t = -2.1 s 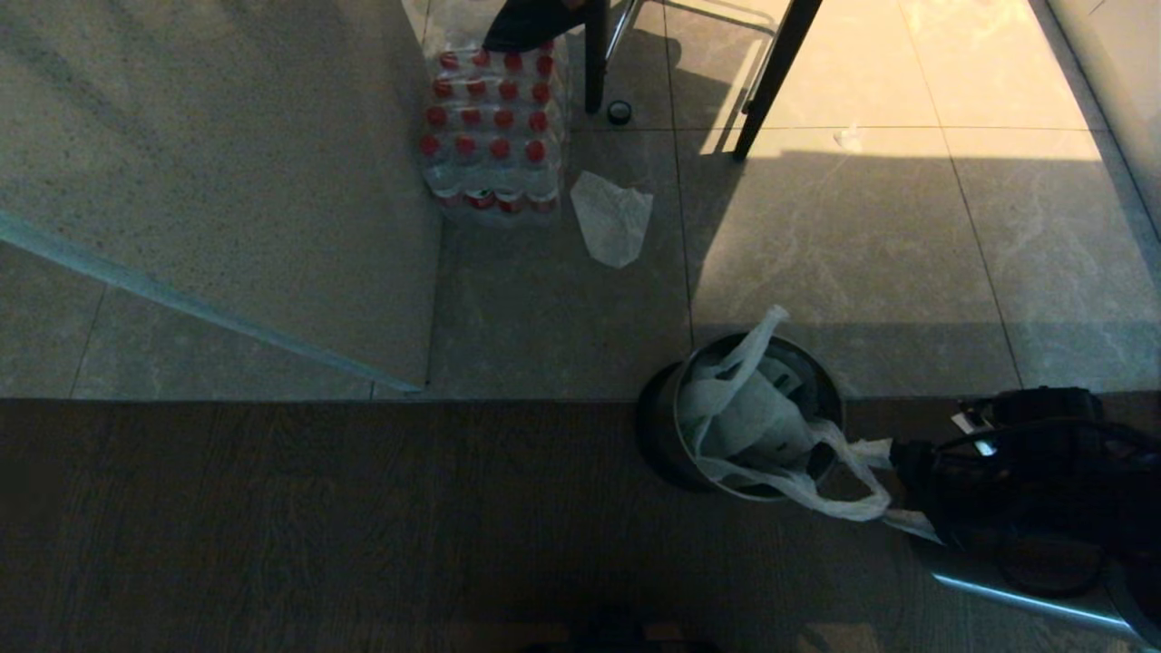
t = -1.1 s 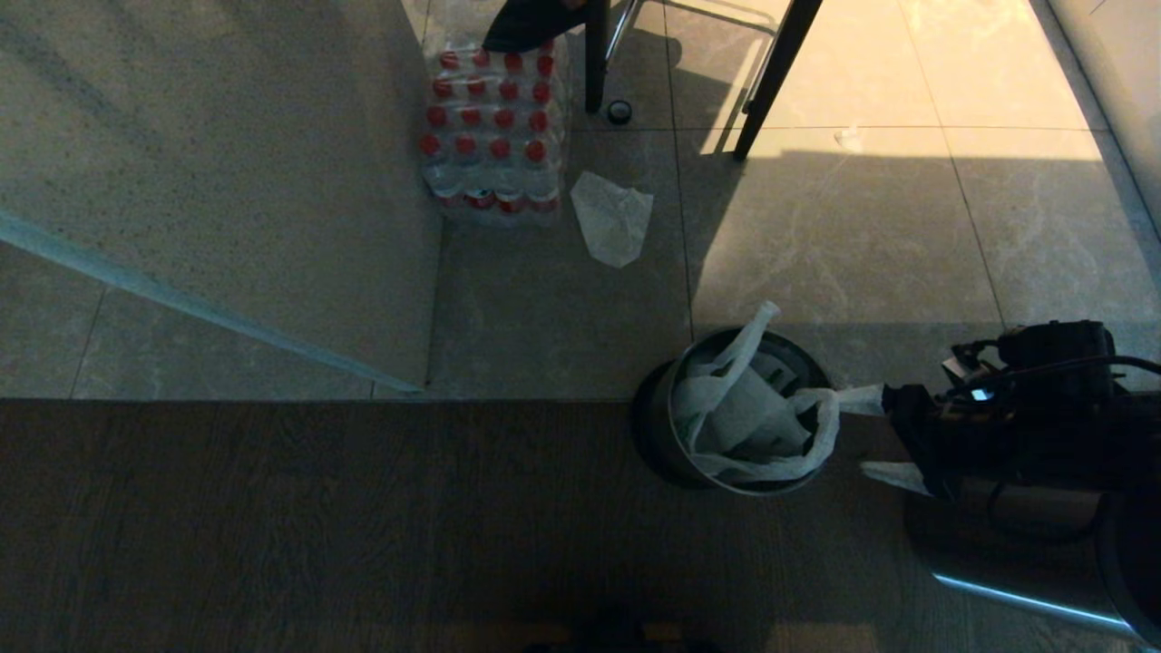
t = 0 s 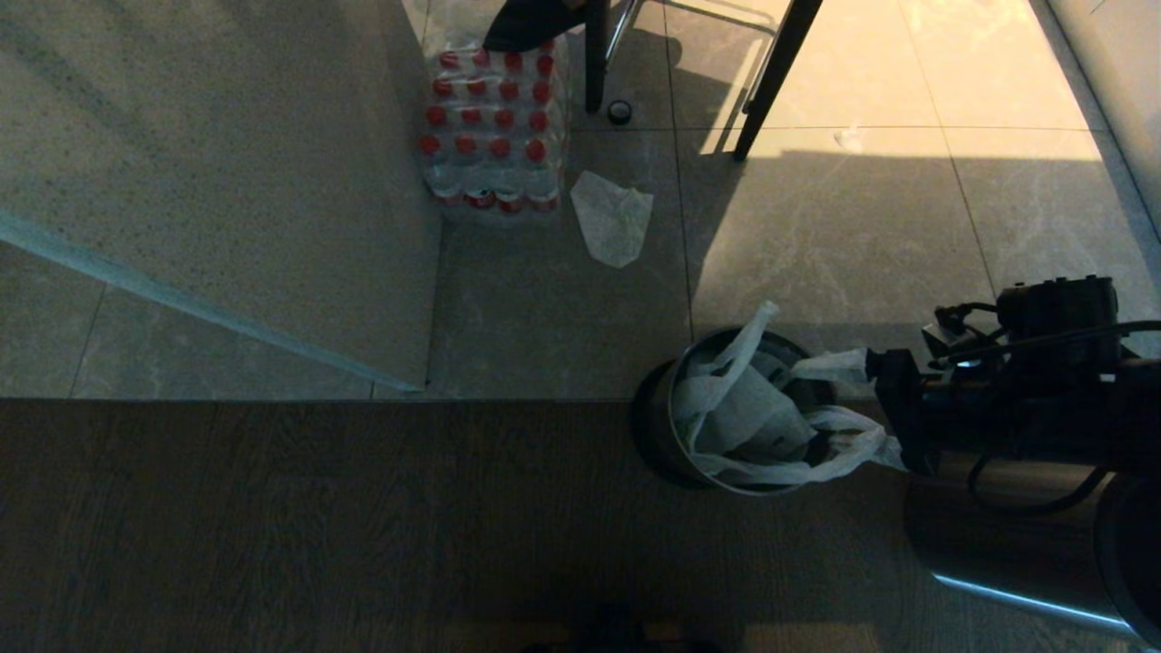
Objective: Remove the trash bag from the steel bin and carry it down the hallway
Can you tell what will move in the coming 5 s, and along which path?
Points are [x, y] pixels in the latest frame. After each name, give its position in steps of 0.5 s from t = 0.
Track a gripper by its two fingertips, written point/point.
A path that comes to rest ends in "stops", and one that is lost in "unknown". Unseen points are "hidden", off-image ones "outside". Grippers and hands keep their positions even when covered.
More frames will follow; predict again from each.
white plastic trash bag with green print: [753, 408] [753, 407] [750, 404] [745, 401] [740, 400] [736, 398] [733, 396] [732, 395] [728, 395] [717, 387] [712, 375]
small round steel bin: [733, 412] [733, 412] [733, 412] [733, 412] [733, 412] [733, 412] [733, 412] [733, 412] [733, 412] [729, 407] [711, 386]
robot's right gripper: [796, 373]/[836, 439] [781, 353]/[818, 416] [780, 333]/[810, 390] [773, 307]/[800, 365] [744, 291]/[767, 346] [720, 293]/[741, 341] [711, 290]/[731, 339] [691, 296]/[715, 344] [685, 300]/[709, 343] [692, 319]/[700, 333] [710, 341]/[710, 342]

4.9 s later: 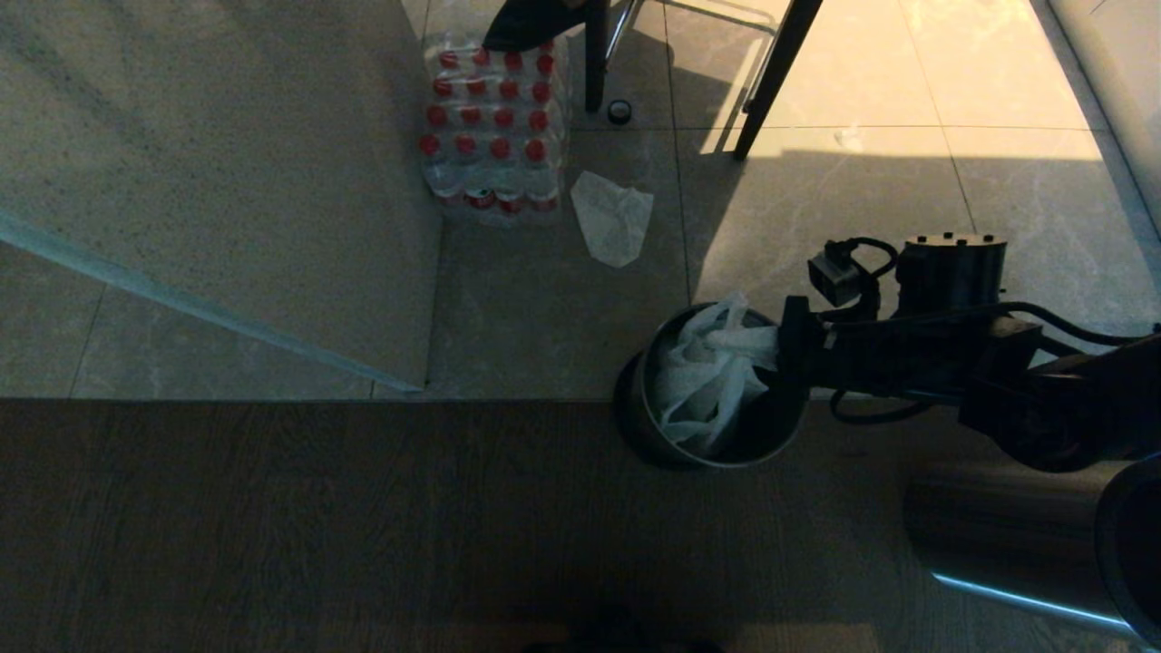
white plastic trash bag with green print: [711, 374] [733, 381] [806, 382] [868, 353] [884, 360] [862, 378] [805, 363] [854, 369] [916, 351] [1036, 378] [1087, 400]
robot's right gripper: [707, 340]/[708, 341] [757, 372]/[758, 373] [877, 399]/[877, 401] [1010, 327]/[1010, 329] [1147, 278]/[1145, 281] [1050, 333]/[1050, 335] [894, 311]/[895, 312] [1023, 284]/[1026, 284] outside outside outside

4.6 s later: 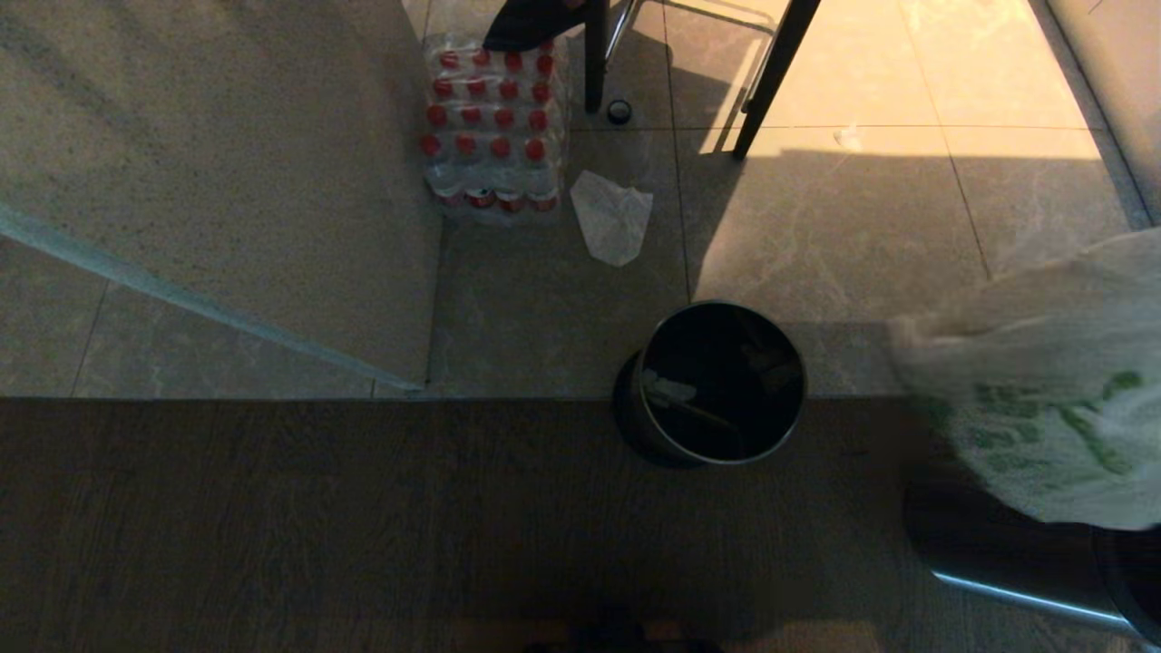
white plastic trash bag with green print: [1061, 385] [1094, 404] [1126, 424] [1118, 483] [1044, 529] [1002, 574] [952, 586] [1009, 574] [967, 586] [987, 571] [989, 593]

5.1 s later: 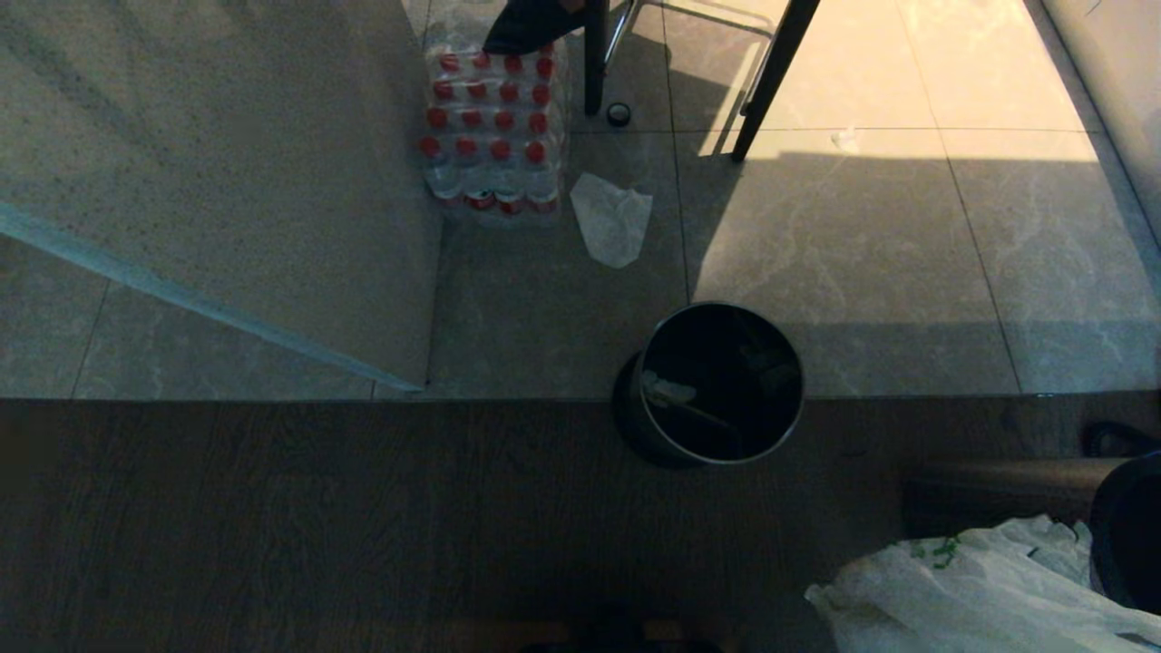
white plastic trash bag with green print: [989, 597] [977, 580] [969, 589] [964, 600] [1002, 614] [1041, 629] [1074, 642] hidden hidden hidden [1076, 646]
small round steel bin: [709, 386] [699, 405] [692, 428] [685, 451] [682, 476] [678, 501] [675, 526] [673, 550] [690, 555] [710, 555] [748, 554]

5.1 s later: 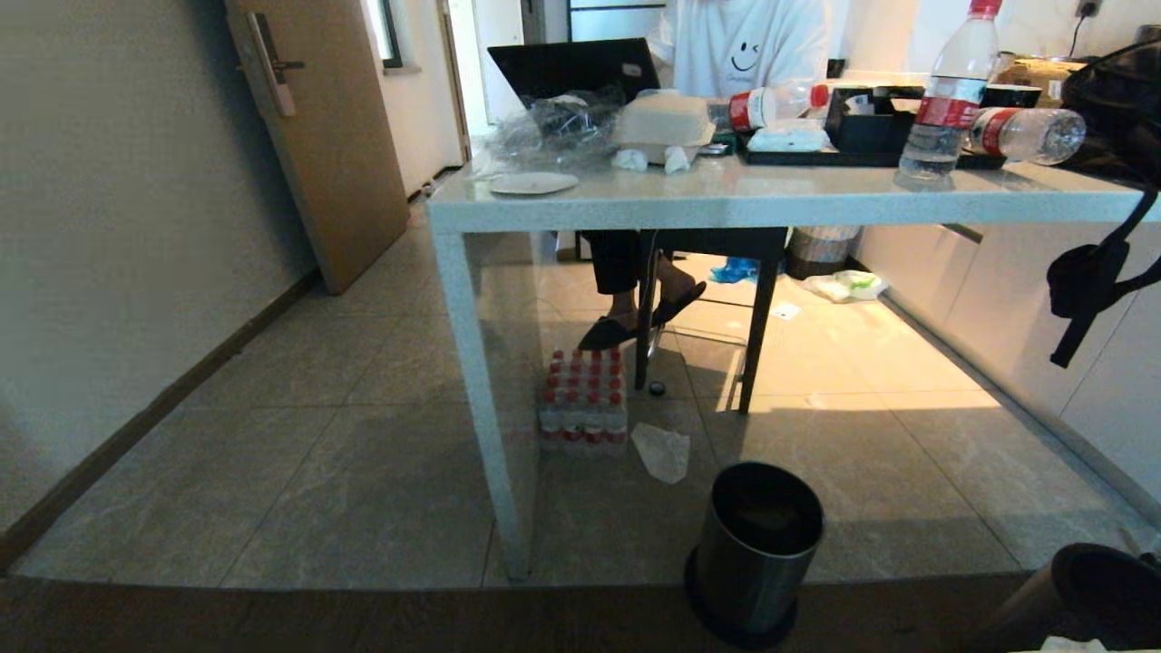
small round steel bin: [755, 553] [806, 552] [858, 550] [908, 548] [958, 547] [1006, 545] [1040, 548] [1067, 553] [1094, 558] [1111, 594] [1129, 635]

